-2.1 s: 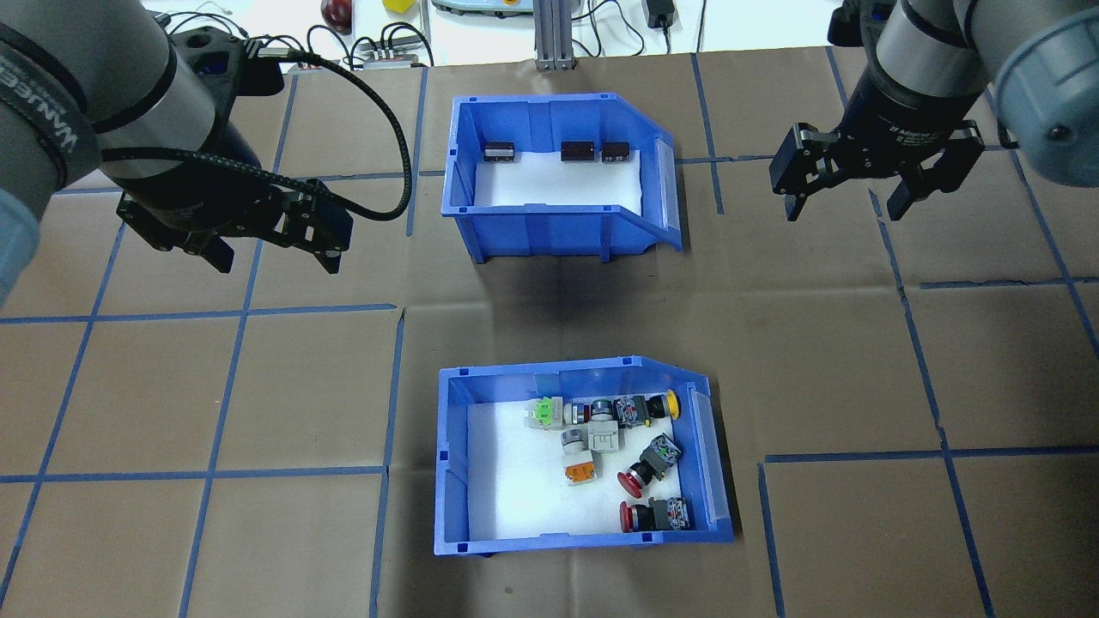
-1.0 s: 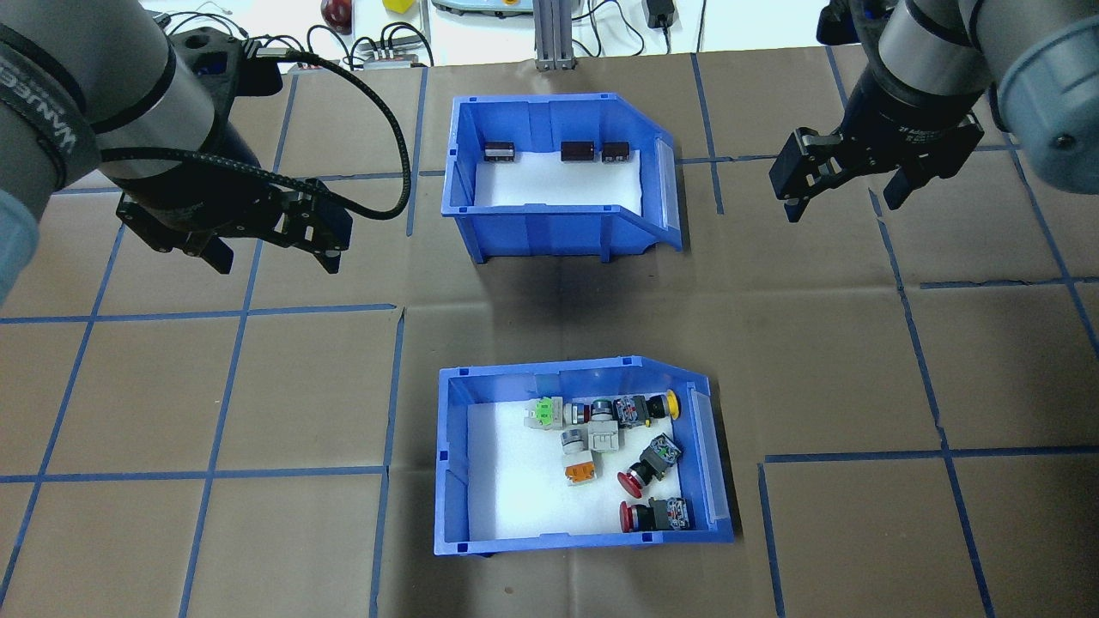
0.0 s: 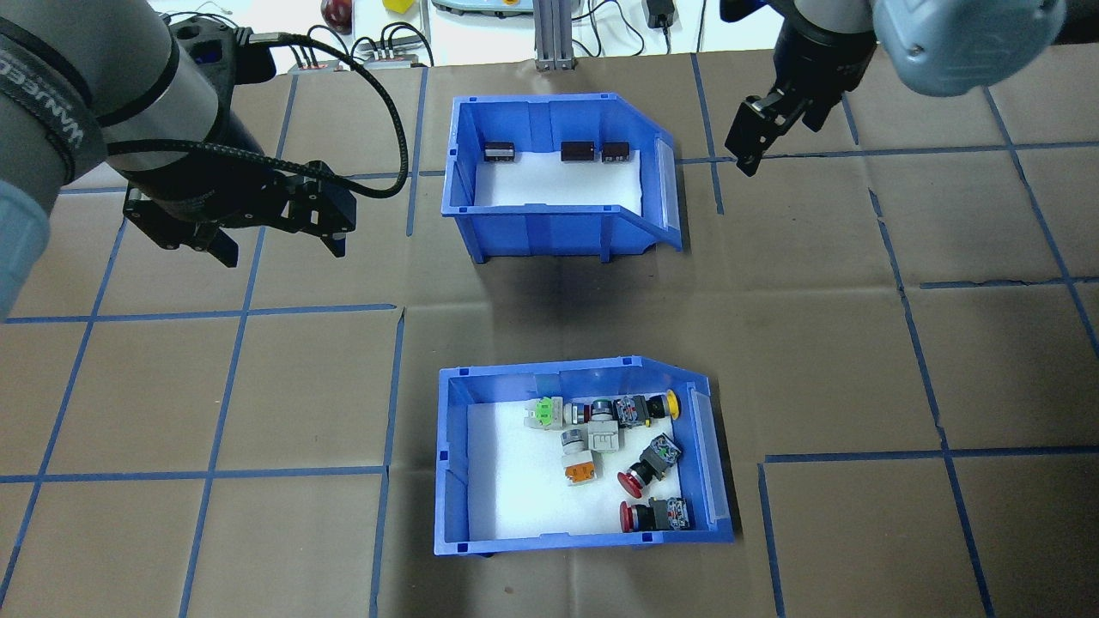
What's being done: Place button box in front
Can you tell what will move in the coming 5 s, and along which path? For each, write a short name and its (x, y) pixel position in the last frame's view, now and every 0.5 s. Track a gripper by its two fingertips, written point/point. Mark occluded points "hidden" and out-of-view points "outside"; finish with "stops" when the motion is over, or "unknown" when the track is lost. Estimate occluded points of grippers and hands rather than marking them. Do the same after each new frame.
blue bin with push buttons: (580, 457) (580, 457) (580, 457) (580, 457) (580, 457) (580, 457) (580, 457) (580, 457) (580, 457) (582, 460) (544, 389)
blue bin with dark capacitors: (560, 177) (560, 177) (560, 177) (560, 177) (560, 177) (560, 177) (560, 175) (570, 164) (638, 111) (764, 89) (881, 126)
robot's left gripper: (238, 256)/(337, 247) (240, 285)/(337, 254) (251, 348)/(343, 303) (315, 463)/(377, 384) (428, 554)/(453, 459) (527, 589)/(538, 497) outside/(539, 530) outside/(535, 537) (548, 565)/(548, 564) (557, 549)/(557, 549) (521, 474)/(521, 474)
robot's right gripper: (744, 167)/(804, 127) (652, 159)/(689, 104) (612, 161)/(640, 103) (562, 199)/(580, 141) (530, 241)/(539, 186) (519, 252)/(524, 211) (533, 234)/(534, 225) (540, 207)/(540, 203) (605, 152)/(606, 147) (749, 127)/(748, 122) (888, 165)/(886, 160)

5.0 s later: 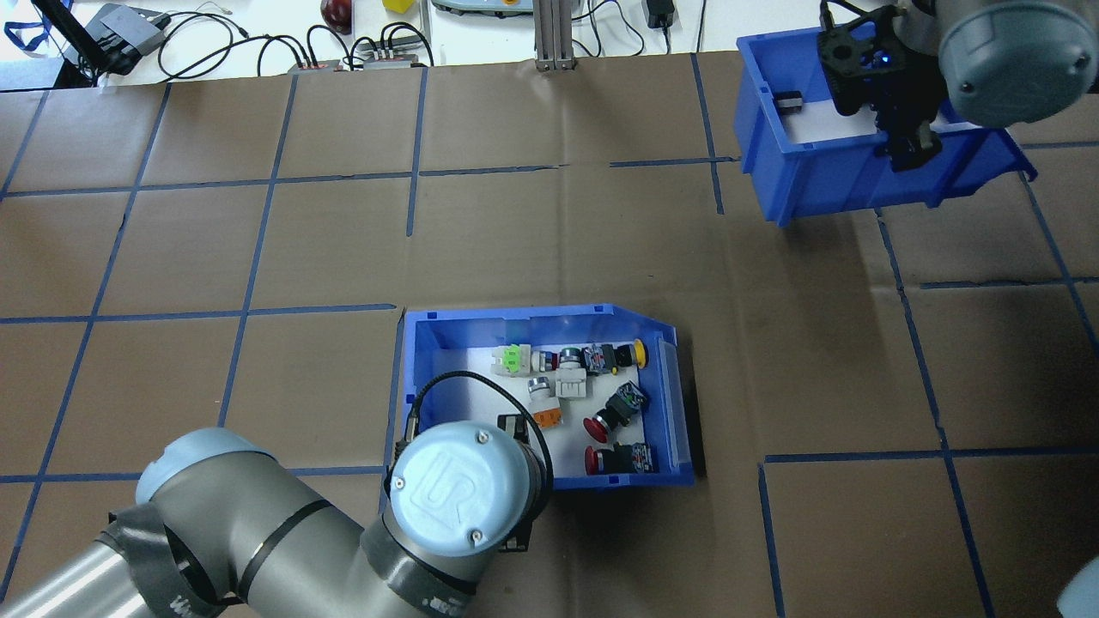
blue bin with push buttons: (546, 400) (518, 277) (533, 190) (555, 163) (573, 165) (578, 180) stops
blue bin with dark capacitors: (877, 120) (913, 187) (918, 211) (919, 215) (916, 241) (899, 296) (856, 325) (803, 340) (708, 368) (657, 386) (637, 388)
robot's left gripper: (525, 485)/(525, 485) (495, 353)/(495, 353) (520, 235)/(520, 235) (546, 212)/(546, 212) (558, 217)/(558, 217) (562, 250)/(559, 199) (560, 263)/(559, 203) (454, 265)/(496, 198) (260, 225)/(357, 201) (214, 205)/(310, 220) (226, 232)/(319, 247)
robot's right gripper: (880, 158)/(878, 153) (923, 236)/(921, 231) (929, 269)/(927, 263) (930, 271)/(928, 264) (927, 295)/(926, 288) (910, 364)/(909, 356) (866, 396)/(865, 388) (785, 423)/(784, 414) (691, 450)/(690, 440) (634, 472)/(633, 462) (617, 485)/(615, 446)

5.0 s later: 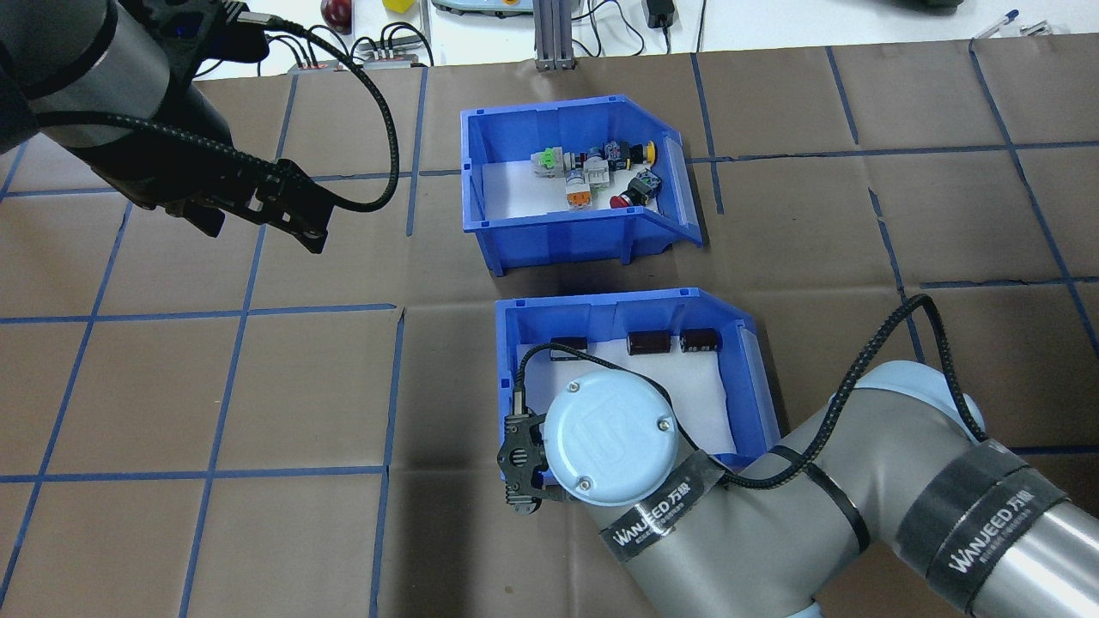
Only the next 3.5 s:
robot's right gripper: (617, 481)/(615, 449) (614, 507)/(609, 424) (606, 477)/(603, 390) (652, 400)/(665, 315) (730, 286)/(784, 226) (772, 206)/(861, 186) (790, 209)/(889, 209) (789, 210)/(887, 211)

